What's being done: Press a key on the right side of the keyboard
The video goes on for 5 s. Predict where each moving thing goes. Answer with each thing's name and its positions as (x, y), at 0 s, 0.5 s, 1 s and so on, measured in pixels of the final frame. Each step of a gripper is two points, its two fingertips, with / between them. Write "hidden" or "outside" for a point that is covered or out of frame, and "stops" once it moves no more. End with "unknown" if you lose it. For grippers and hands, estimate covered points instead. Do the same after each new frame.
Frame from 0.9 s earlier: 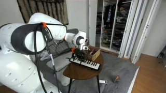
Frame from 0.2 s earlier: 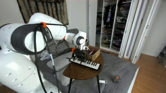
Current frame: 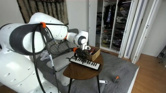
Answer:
gripper: (83, 63)/(76, 61) (92, 62)/(85, 59) (97, 64)/(91, 62) (96, 66)/(94, 65) (96, 66)/(96, 66) (96, 67)/(96, 67) (96, 67)/(96, 67) stops

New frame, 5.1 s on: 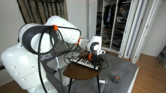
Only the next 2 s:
gripper: (95, 68)/(95, 68) (95, 68)/(95, 68) (94, 65)/(94, 65) (95, 63)/(91, 62) (95, 63)/(88, 61)

